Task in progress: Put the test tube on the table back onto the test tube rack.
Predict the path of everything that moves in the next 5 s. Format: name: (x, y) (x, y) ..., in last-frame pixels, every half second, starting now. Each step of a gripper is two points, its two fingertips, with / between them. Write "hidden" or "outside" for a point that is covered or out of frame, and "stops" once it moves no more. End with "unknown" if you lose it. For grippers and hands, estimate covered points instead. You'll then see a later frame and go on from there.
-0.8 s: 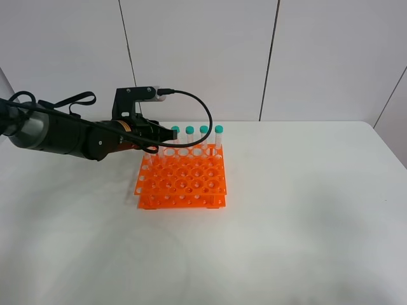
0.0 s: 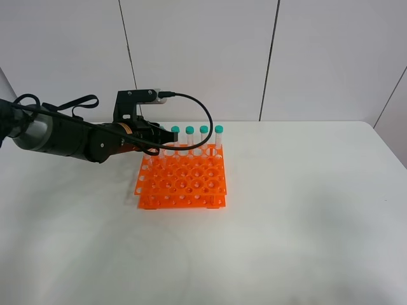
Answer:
black robot gripper: (155, 142)/(163, 142) (152, 142)/(167, 142) (151, 142)/(167, 142) (151, 141)/(167, 141) (146, 134)/(162, 134) (138, 130)/(154, 130) (124, 131)/(139, 131) (91, 131)/(107, 131) (60, 133)/(76, 133) (44, 137)/(60, 137) outside

